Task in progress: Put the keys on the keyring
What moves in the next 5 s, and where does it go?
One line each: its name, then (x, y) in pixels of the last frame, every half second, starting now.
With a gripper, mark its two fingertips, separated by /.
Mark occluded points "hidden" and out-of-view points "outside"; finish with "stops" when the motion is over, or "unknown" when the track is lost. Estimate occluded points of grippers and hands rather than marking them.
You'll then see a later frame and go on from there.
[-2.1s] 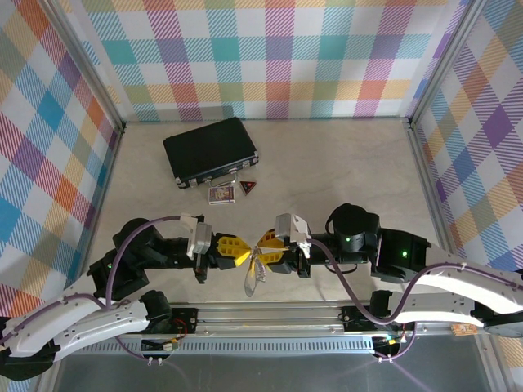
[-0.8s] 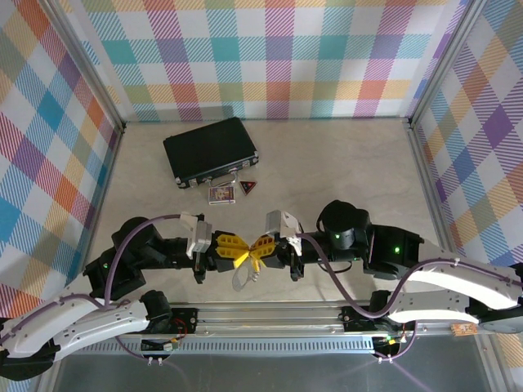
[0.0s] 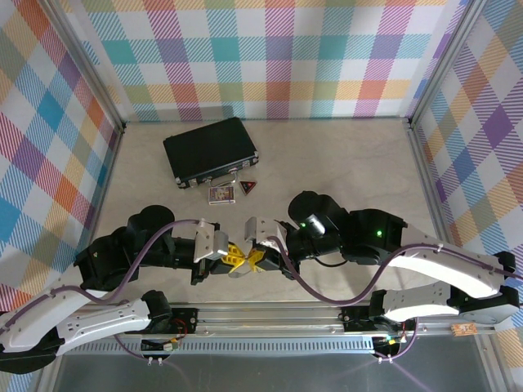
metal keyring plate with rings: (242, 265) (242, 267) (242, 272) (241, 278) (241, 279) (250, 272) (246, 272) stops
robot's left gripper: (245, 257)/(245, 259) (243, 257)/(243, 258) (244, 257)/(244, 262) (244, 256)/(244, 257) (243, 253)/(243, 254) (248, 252)/(248, 253) (244, 245)/(245, 253) (238, 248)/(239, 258) (241, 250)/(241, 259) stops

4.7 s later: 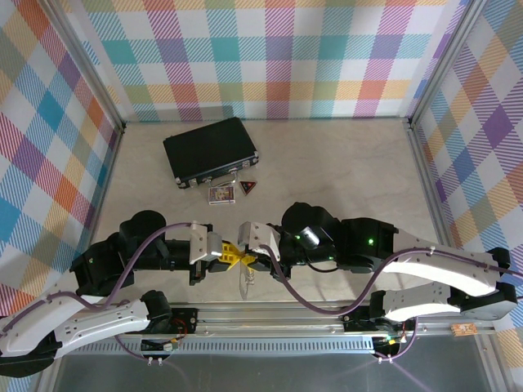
robot's left gripper: (242, 254)/(242, 255) (236, 250)/(236, 251) (238, 249)/(238, 250) (243, 249)/(243, 249) (245, 249)/(245, 250) (246, 251)/(246, 253) (244, 252)/(244, 253) (246, 246)/(246, 247) (246, 247)/(246, 248) (245, 250)/(245, 250) (244, 241)/(245, 252)
robot's right gripper: (243, 260)/(243, 260) (242, 261)/(242, 253) (245, 264)/(245, 249) (243, 257)/(243, 249) (246, 251)/(246, 251) (246, 252)/(246, 252) (245, 254)/(246, 249) (249, 257)/(250, 249) (249, 256)/(249, 248) (248, 252)/(248, 251) (246, 252)/(246, 252)

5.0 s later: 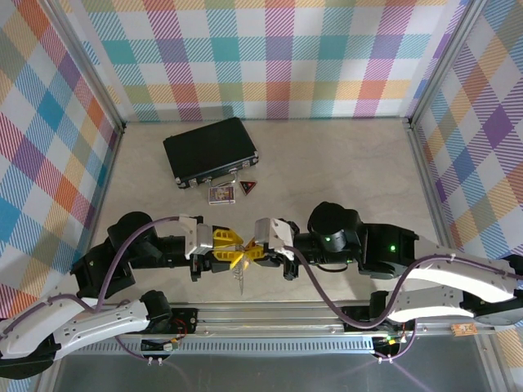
metal keyring plate with rings: (240, 271) (237, 266) (235, 263) (236, 267) (238, 271) (236, 273) (231, 273) (226, 274) (223, 274) (222, 275) (239, 278)
key with yellow tag: (249, 256) (246, 257) (244, 258) (244, 261) (245, 263) (243, 263) (239, 259) (237, 258) (238, 260) (240, 263) (243, 268)
robot's left gripper: (244, 241)/(245, 252) (240, 244)/(240, 247) (238, 248)/(238, 249) (241, 247)/(241, 247) (242, 249)/(242, 250) (240, 244)/(240, 245) (235, 246)/(235, 247) (233, 253)/(233, 254) stops
robot's right gripper: (246, 252)/(246, 252) (244, 249)/(244, 249) (242, 249)/(242, 249) (242, 251)/(243, 246) (244, 252)/(244, 252) (241, 249)/(241, 249) (239, 249)/(239, 249) (235, 257)/(235, 253) (237, 259)/(237, 258) (237, 263)/(237, 263) (240, 269)/(240, 261)

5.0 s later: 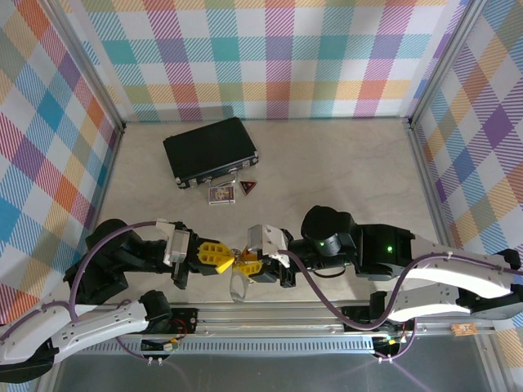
metal keyring plate with rings: (239, 278) (232, 270) (236, 272) (236, 273) (235, 275) (236, 277) (236, 279) (236, 279) (238, 276) (261, 250) (278, 221)
key with yellow tag: (243, 268) (241, 265) (241, 263) (242, 262) (243, 263) (244, 264) (245, 264) (246, 263) (247, 258) (268, 230) hidden
robot's left gripper: (236, 255)/(236, 256) (238, 251)/(238, 252) (238, 251)/(238, 251) (238, 251)/(238, 251) (237, 251)/(237, 252) (239, 253)/(239, 254) (239, 258)/(239, 259) (237, 261)/(237, 261) (235, 259)/(235, 259) (241, 241)/(246, 258) (243, 237)/(250, 253)
robot's right gripper: (240, 270)/(240, 261) (245, 270)/(245, 264) (241, 272)/(241, 262) (238, 268)/(239, 261) (238, 265)/(238, 264) (241, 266)/(241, 265) (242, 265)/(242, 265) (244, 262)/(244, 262) (244, 261)/(244, 261) (259, 234)/(259, 234) (288, 197)/(288, 197)

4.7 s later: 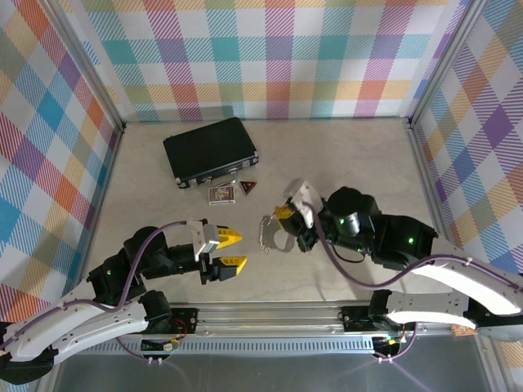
metal keyring plate with rings: (276, 234) (279, 212) (283, 190) (272, 183) (278, 187) (283, 201) (286, 214) (290, 222) stops
key with yellow tag: (281, 213) hidden hidden hidden hidden hidden (295, 235) (297, 250) stops
robot's left gripper: (242, 238)/(247, 257) (243, 237)/(251, 252) (239, 227)/(254, 245) (236, 217)/(258, 236) (236, 216)/(257, 234) (237, 216)/(260, 234) (240, 217)/(263, 235) (242, 216)/(264, 233) (241, 215)/(264, 232) (229, 208)/(257, 220) (189, 194)/(221, 194)
robot's right gripper: (278, 213)/(278, 213) (292, 191)/(292, 191) (285, 180)/(285, 180) (277, 168)/(277, 168) (281, 185)/(281, 185) (286, 213)/(286, 213) (293, 236)/(293, 236) (294, 248)/(295, 248) (294, 248)/(299, 248) (304, 235)/(324, 233) (328, 216)/(358, 214)

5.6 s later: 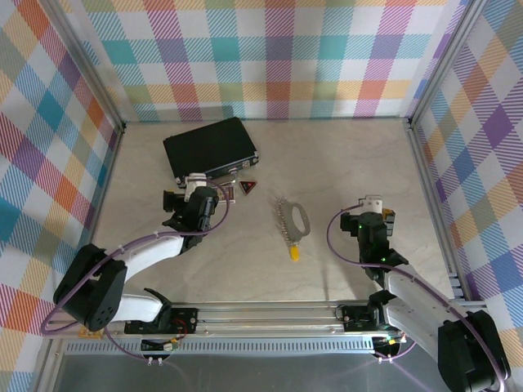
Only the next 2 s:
robot's left gripper: (171, 191)/(201, 192) (164, 193)/(193, 191) (157, 193)/(186, 189) stops
robot's right gripper: (350, 210)/(381, 210) (351, 204)/(381, 205) (352, 189)/(381, 191) (348, 188)/(375, 189) (348, 186)/(375, 187)

